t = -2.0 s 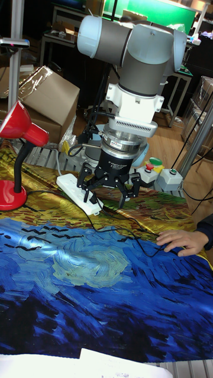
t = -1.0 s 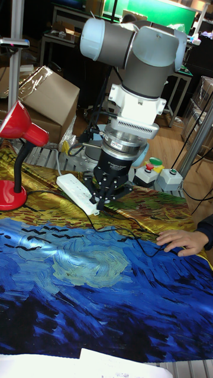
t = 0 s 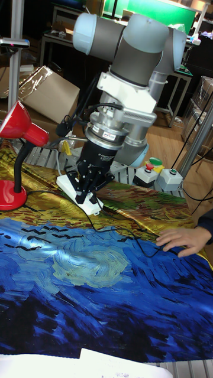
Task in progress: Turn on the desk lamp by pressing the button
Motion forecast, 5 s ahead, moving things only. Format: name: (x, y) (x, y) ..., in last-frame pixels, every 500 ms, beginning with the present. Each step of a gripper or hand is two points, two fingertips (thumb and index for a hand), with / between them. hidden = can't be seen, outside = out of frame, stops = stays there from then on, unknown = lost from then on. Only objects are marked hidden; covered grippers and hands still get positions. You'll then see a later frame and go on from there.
white handwritten paper sheet: (121, 370) (121, 370) (121, 370) (121, 370) (122, 360) (123, 347) (129, 329) (143, 326) (158, 324) (106, 344) (111, 354)
black robot gripper: (79, 203)/(82, 203) (83, 202)/(87, 202) (85, 198)/(88, 198) (81, 197)/(84, 197) (57, 197)/(60, 198) (36, 197)/(39, 197) (22, 188)/(25, 189) (7, 182)/(10, 183) (0, 185)/(0, 185) (0, 188)/(0, 189) (0, 185)/(0, 186)
human hand: (178, 256)/(164, 250) (195, 314)/(180, 306) (164, 376)/(147, 368) (163, 377)/(138, 374) (159, 344)/(143, 337) (148, 304)/(137, 297) (126, 265)/(114, 263) (132, 259)/(121, 257) (129, 257)/(116, 254) (133, 288)/(121, 281) (137, 263)/(129, 261)

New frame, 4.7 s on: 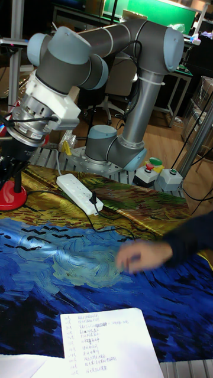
red desk lamp: (17, 157) (17, 157) (18, 158) (19, 159) (22, 162) (33, 166) (39, 168) (41, 170) (43, 173) (48, 176) (57, 181)
black power cord: (108, 225) (108, 225) (110, 227) (114, 229) (120, 231) (129, 243) (131, 245) (126, 240) (121, 236) (124, 237) (131, 240)
black robot gripper: (0, 190)/(0, 190) (0, 183)/(0, 183) (0, 179)/(0, 179) (0, 177)/(0, 178) (0, 183)/(0, 184) (0, 163)/(0, 164) (0, 156)/(0, 157) (0, 160)/(0, 161) (0, 163)/(0, 164) (0, 171)/(1, 171) (0, 182)/(2, 183)
human hand: (130, 271)/(119, 268) (142, 258)/(135, 255) (158, 256)/(153, 255) (175, 262)/(172, 264) (184, 256)/(185, 261) (196, 276)/(193, 281) (193, 281)/(187, 282) (173, 272)/(162, 264) (154, 263)/(138, 246) (158, 263)/(144, 251) (171, 266)/(161, 265)

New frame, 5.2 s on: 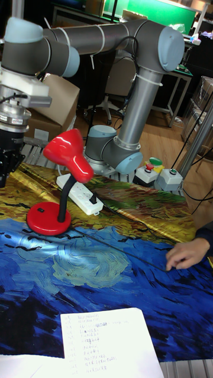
red desk lamp: (61, 183) (70, 188) (89, 196) (108, 205) (113, 208) (124, 212) (135, 216) (146, 220) (153, 222) (157, 224) (161, 225)
black power cord: (134, 241) (141, 242) (151, 246) (160, 249) (162, 249) (167, 250) (169, 249) (171, 249) (172, 249) stops
black robot gripper: (0, 187)/(3, 187) (8, 193)/(12, 193) (21, 191)/(24, 191) (33, 189)/(36, 189) (48, 191)/(51, 190) (61, 193)/(64, 193) (64, 196)/(67, 196) (67, 199)/(69, 199) (73, 205)/(76, 205) (82, 212)/(85, 212) (91, 220)/(94, 220)
human hand: (177, 267)/(168, 270) (187, 269)/(178, 273) (200, 275)/(195, 278) (212, 281)/(212, 283) (212, 273)/(212, 270) outside outside (203, 272)/(196, 277) (203, 273)/(196, 276) (202, 274)/(197, 273) (201, 275)/(198, 271)

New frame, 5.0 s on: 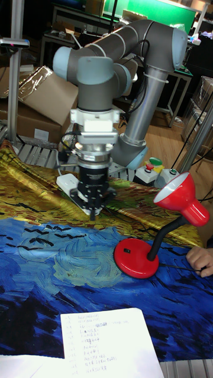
black robot gripper: (91, 220)/(94, 220) (109, 225)/(111, 225) (110, 229)/(113, 229) (112, 233)/(115, 233) (113, 231)/(116, 231) (117, 235)/(120, 235) (123, 243)/(126, 243) (129, 251)/(132, 251) (129, 252)/(132, 251) stops

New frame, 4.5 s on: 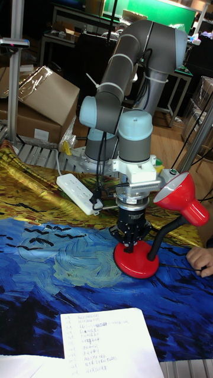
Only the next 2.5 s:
black robot gripper: (129, 252)/(132, 252) (128, 252)/(130, 252) (127, 252)/(129, 251) (125, 251)/(128, 251) (110, 236)/(113, 236) (104, 230)/(106, 230)

